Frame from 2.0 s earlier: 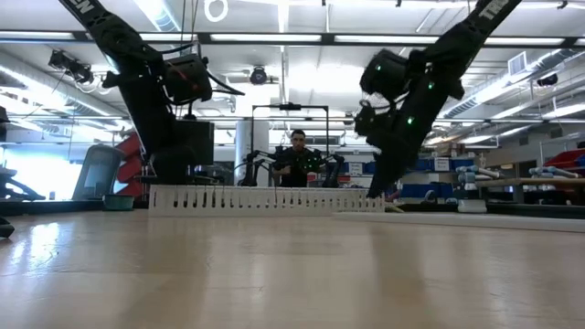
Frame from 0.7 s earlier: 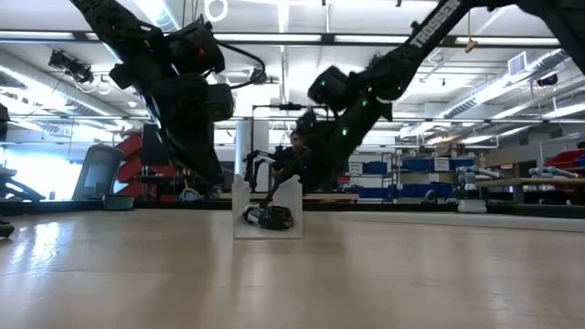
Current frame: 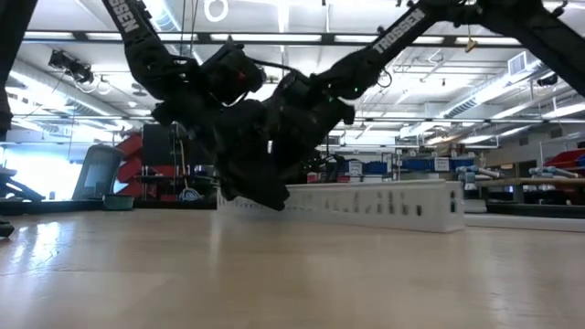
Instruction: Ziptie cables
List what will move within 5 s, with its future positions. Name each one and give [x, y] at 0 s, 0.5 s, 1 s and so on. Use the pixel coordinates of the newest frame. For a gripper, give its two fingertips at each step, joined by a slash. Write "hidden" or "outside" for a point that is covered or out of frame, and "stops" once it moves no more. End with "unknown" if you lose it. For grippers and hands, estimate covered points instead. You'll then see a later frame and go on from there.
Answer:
white slotted cable duct: [350, 205] [353, 204] [353, 204] [320, 202] [273, 200] [260, 193] [253, 196] [254, 196] [268, 188] [269, 188] [278, 193]
black zip tie: hidden [350, 171] [333, 124] [373, 167] [349, 178] [336, 162] [335, 152] [344, 182] [370, 148] [359, 147] [365, 147]
bundle of dark cables: [350, 212] [353, 211] [353, 211] [320, 209] [273, 207] [260, 200] [253, 202] [254, 204] [266, 196] [267, 195] [274, 200]
robot's left gripper: [282, 208]/[286, 198] [286, 150]/[286, 140] [280, 173]/[283, 170] [266, 200]/[268, 198] [221, 183]/[220, 184] [216, 167]/[216, 166] [200, 190]/[201, 190] [204, 192]/[207, 192] [222, 184]/[228, 180] [230, 179]/[236, 175] [231, 179]/[237, 174]
robot's right gripper: [256, 180]/[256, 180] [331, 157]/[331, 157] [333, 160]/[333, 160] [356, 200]/[356, 200] [316, 168]/[316, 168] [347, 142]/[347, 142] [352, 150]/[352, 150] [351, 150]/[351, 150] [293, 164]/[293, 164] [279, 173]/[279, 173] [288, 181]/[288, 181]

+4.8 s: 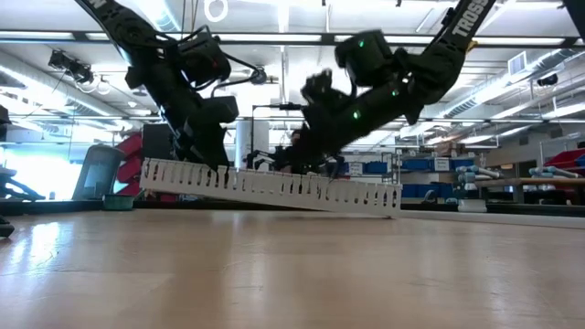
white slotted cable duct: [270, 187] [290, 202] [290, 202] [290, 202] [290, 202] [290, 202] [290, 202] [283, 202] [270, 202] stops
black zip tie: [353, 146] [384, 147] [385, 146] [386, 145] [388, 144] [387, 145] [386, 146] [378, 148] [356, 151] [348, 154] [342, 155]
bundle of dark cables: [268, 195] [284, 207] [284, 207] [284, 207] [284, 207] [284, 207] [284, 207] [278, 207] [266, 207] stops
robot's left gripper: [225, 182]/[231, 178] [249, 164]/[256, 158] [254, 161]/[258, 156] [302, 151]/[304, 147] [355, 152]/[357, 151] [343, 162]/[344, 162] [328, 137]/[328, 136] [274, 142]/[276, 140] [242, 178]/[244, 178] [234, 184]/[234, 184] [234, 186]/[234, 187]
robot's right gripper: [275, 161]/[275, 161] [290, 186]/[290, 186] [328, 140]/[328, 140] [426, 149]/[426, 149] [435, 159]/[435, 159] [430, 149]/[430, 149] [420, 162]/[420, 162] [359, 183]/[359, 183] [333, 176]/[333, 176] [338, 178]/[338, 178] [331, 169]/[331, 169]

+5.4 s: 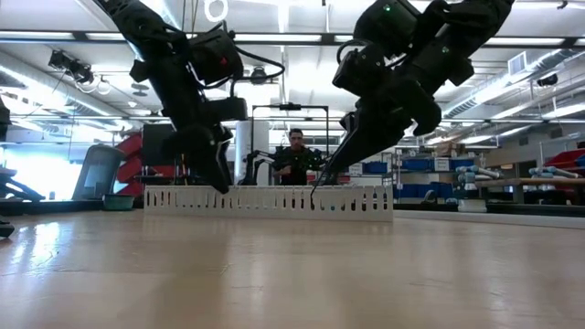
white slotted cable duct: [270, 202] [265, 199] [259, 199] [255, 198] [252, 200] [249, 200] stops
black zip tie: [336, 155] [326, 155] [333, 165] [339, 174] [333, 165] [324, 153] [314, 142] [307, 118] [303, 107] [298, 106] [290, 104]
bundle of dark cables: [266, 207] [263, 206] [257, 205] [253, 205] [250, 205] [245, 203] [241, 200] [238, 194] stops
robot's left gripper: [230, 187]/[226, 192] [224, 192]/[224, 192] [221, 194]/[220, 194] [216, 195]/[216, 196] [216, 191]/[215, 191] [216, 187]/[216, 187] [217, 187]/[216, 187] [214, 188]/[214, 187] [215, 188]/[215, 187] stops
robot's right gripper: [332, 167]/[331, 167] [324, 160]/[324, 160] [320, 161]/[320, 161] [341, 179]/[339, 177] [339, 177]/[333, 171] [322, 163]/[320, 158] [304, 179]/[303, 178] [296, 153]/[296, 153] [285, 141]/[285, 141] [280, 130]/[280, 130] [277, 123]/[277, 123]

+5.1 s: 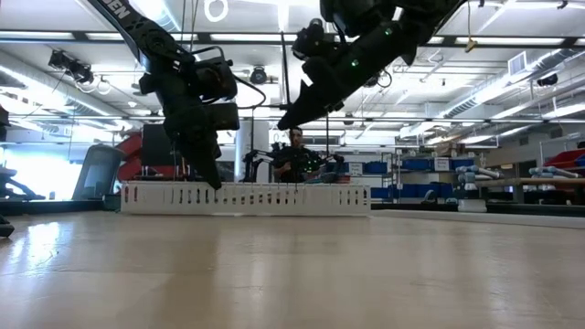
black zip tie: [288, 103] [294, 121] [300, 138] [305, 152] [309, 153] [314, 154] [324, 158] [332, 158] [325, 152] stops
robot's left gripper: [219, 187]/[218, 187] [222, 186]/[222, 186] [228, 184]/[227, 182] [229, 184]/[228, 181] [257, 166]/[256, 163] [318, 156]/[317, 155] [342, 178]/[342, 178] [381, 139]/[382, 135] [375, 98]/[378, 96] [367, 125]/[370, 124] [371, 155]/[376, 153]
robot's right gripper: [278, 125]/[278, 125] [289, 139]/[292, 139] [299, 147]/[303, 148] [345, 178]/[347, 177] [398, 171]/[400, 171] [409, 169]/[411, 174] [407, 171]/[409, 174] [407, 173]/[409, 176] [426, 191]/[429, 192] stops

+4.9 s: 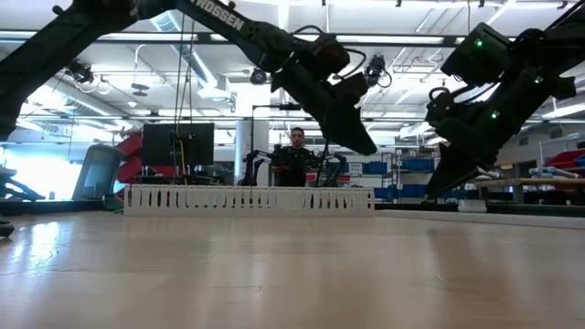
black zip tie: [325, 152] [321, 158] [316, 164] [316, 164] [316, 164] [302, 162] [282, 160] [265, 155] stops
robot's left gripper: [370, 152]/[375, 149] [355, 188]/[358, 188] [357, 190]/[361, 191] [357, 182]/[364, 183] [357, 186]/[363, 185] [340, 184]/[345, 182] [302, 180]/[303, 172] [324, 181]/[326, 175] [340, 163]/[346, 156] [341, 168]/[350, 158] [346, 172]/[351, 168]

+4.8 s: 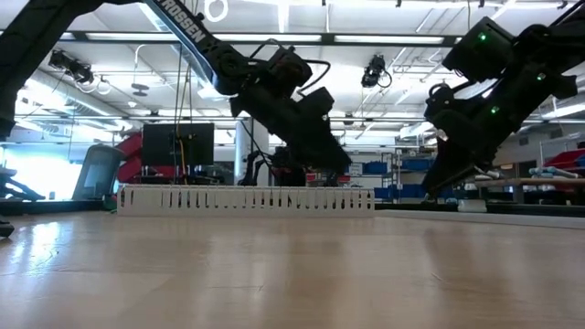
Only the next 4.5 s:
white slotted cable duct: [246, 201] [246, 201] [247, 201] [245, 201] [243, 201] [241, 201] [239, 201] [239, 201] [230, 201] [226, 200]
black zip tie: [261, 154] [261, 154] [263, 155] [265, 158] [264, 160] [263, 161] [261, 163] [260, 163] [251, 160] [247, 160]
bundle of dark cables: [242, 205] [242, 205] [242, 205] [241, 205] [240, 205] [238, 205] [237, 205] [236, 205] [228, 205] [224, 204]
robot's left gripper: [344, 170]/[352, 162] [342, 186]/[348, 188] [341, 194]/[348, 195] [334, 200]/[339, 201] [326, 206]/[329, 207] [325, 207]/[328, 208] [325, 207]/[328, 209] [324, 209]/[326, 210] [305, 219]/[302, 222] [300, 221]/[294, 223]
robot's right gripper: [422, 187]/[425, 188] [415, 180]/[418, 182] [415, 179]/[418, 182] [414, 186]/[419, 187] [404, 208]/[415, 207] [394, 203]/[406, 201] [401, 207]/[411, 202] [399, 217]/[408, 213] [393, 210]/[397, 208] [385, 201]/[393, 198]

